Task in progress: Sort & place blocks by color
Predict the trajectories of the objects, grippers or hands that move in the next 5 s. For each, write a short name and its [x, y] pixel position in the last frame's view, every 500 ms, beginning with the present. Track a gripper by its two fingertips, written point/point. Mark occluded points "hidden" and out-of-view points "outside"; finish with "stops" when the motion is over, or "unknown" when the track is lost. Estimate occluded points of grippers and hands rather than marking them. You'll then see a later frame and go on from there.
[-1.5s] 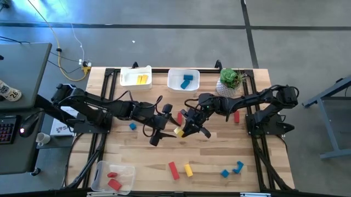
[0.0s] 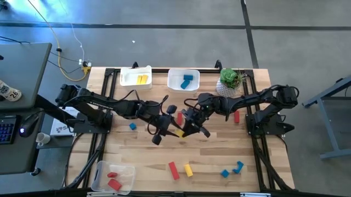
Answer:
yellow arch block: [179, 133] hidden hidden hidden hidden hidden hidden hidden [132, 80] stops
robot's left gripper: [182, 130]/[180, 134] [177, 122]/[176, 126] [167, 110]/[166, 114] [153, 90]/[154, 93] [144, 79]/[146, 83] [139, 76]/[141, 79] [139, 75]/[142, 80] [139, 74]/[143, 80] [145, 69]/[149, 76] [147, 68]/[151, 74] [147, 68]/[151, 74]
robot's right gripper: [182, 135]/[181, 134] [179, 130]/[177, 124] [179, 127]/[179, 121] [184, 131]/[185, 126] [188, 139]/[189, 133] [194, 150]/[195, 145] [204, 158]/[206, 153] [211, 164]/[215, 159] [218, 172]/[223, 167] [222, 174]/[226, 169] [222, 176]/[226, 171]

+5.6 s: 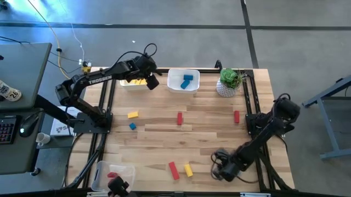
blue cube: hidden hidden [196, 118] [187, 91] hidden hidden hidden [188, 89] stops
robot's left gripper: [149, 70]/[153, 76] [153, 79]/[156, 86] [154, 90]/[155, 98] [155, 98]/[156, 106] [152, 104]/[155, 112] [155, 109]/[157, 117] [155, 112]/[157, 120] [155, 113]/[157, 121] [144, 116]/[148, 123] [136, 120]/[140, 127] [131, 117]/[135, 124]
robot's right gripper: [219, 169]/[221, 167] [204, 148]/[206, 146] [194, 120]/[196, 118] [185, 93]/[187, 90] [187, 78]/[189, 76] [187, 82]/[189, 80] [187, 83]/[190, 80] [186, 87]/[190, 82] [189, 94]/[193, 88] [193, 100]/[197, 94] [192, 103]/[196, 97]

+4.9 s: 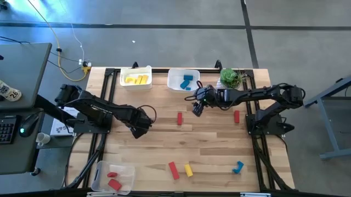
robot's left gripper: [131, 119]/[135, 126] [131, 110]/[134, 116] [130, 110]/[132, 117] [131, 111]/[133, 118] [132, 113]/[133, 120] [133, 115]/[134, 118] [135, 112]/[136, 115] [140, 97]/[141, 100] [136, 82]/[138, 85] [136, 76]/[139, 78] [135, 75]/[139, 78]
robot's right gripper: [192, 103]/[196, 97] [192, 103]/[196, 97] [192, 103]/[196, 98] [192, 103]/[196, 98] [192, 103]/[196, 98] [192, 103]/[196, 98] [192, 103]/[196, 98] [191, 108]/[194, 102] [193, 117]/[197, 111] [200, 126]/[205, 121] [215, 123]/[221, 119]

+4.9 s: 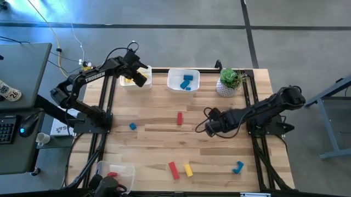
red rectangular block: hidden hidden hidden [237, 117] [237, 117] [237, 117] [239, 116] [237, 117] [219, 111] [201, 107] [188, 104]
robot's left gripper: [135, 75]/[139, 78] [136, 75]/[140, 79] [140, 76]/[144, 81] [145, 79]/[149, 85] [144, 78]/[148, 84] [144, 78]/[148, 84] [144, 78]/[148, 84] [144, 78]/[148, 84] [145, 79]/[149, 85] [148, 84]/[151, 89] [155, 96]/[155, 101]
robot's right gripper: [212, 124]/[218, 119] [224, 121]/[231, 118] [231, 119]/[238, 117] [231, 114]/[239, 111] [235, 118]/[242, 114] [232, 117]/[239, 114] [234, 117]/[241, 115] [235, 117]/[238, 116] [224, 115]/[225, 114] [199, 108]/[200, 106] [185, 104]/[185, 101]

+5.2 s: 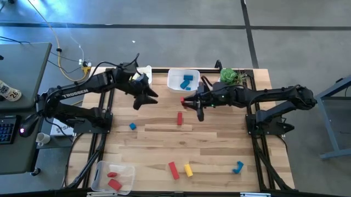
red rectangular block: [183, 103] [182, 98] [180, 97] [180, 96] [178, 97] [176, 99] [171, 104] [157, 124] [144, 143] [139, 152] [134, 161]
robot's left gripper: [158, 96]/[158, 102] [168, 95]/[168, 102] [179, 96]/[180, 104] [180, 93]/[180, 101] [179, 93]/[180, 100] [179, 97]/[179, 100] [173, 105]/[173, 108] [157, 126]/[157, 129] [141, 145]/[141, 148] [130, 157]/[130, 161] [126, 164]/[126, 167]
robot's right gripper: [182, 103]/[183, 101] [181, 98]/[181, 96] [180, 98]/[180, 95] [179, 96]/[180, 94] [176, 96]/[176, 93] [176, 98]/[176, 94] [176, 105]/[177, 98] [181, 121]/[182, 115] [187, 132]/[188, 126] [203, 144]/[206, 139] [215, 152]/[219, 146]

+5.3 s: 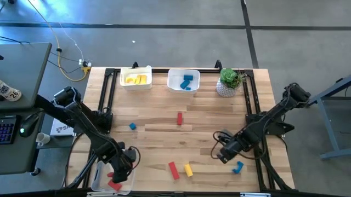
red rectangular block: [131, 167] hidden [123, 177] [126, 182] stops
robot's left gripper: [124, 166]/[124, 170] [119, 175]/[119, 179] [119, 174]/[119, 179] [119, 174]/[119, 180] [119, 174]/[119, 180] [119, 173]/[119, 180] [120, 173]/[119, 180] [120, 173]/[119, 180] [124, 170]/[123, 177] [136, 159]/[135, 166] [145, 146]/[145, 153]
robot's right gripper: [223, 154]/[228, 149] [229, 161]/[234, 155] [232, 169]/[236, 162] [232, 175]/[236, 168] [234, 172]/[236, 168] [235, 171]/[236, 170] [226, 170]/[227, 170] [206, 153]/[207, 152] [189, 125]/[190, 125] [179, 96]/[179, 96] [181, 81]/[181, 81]

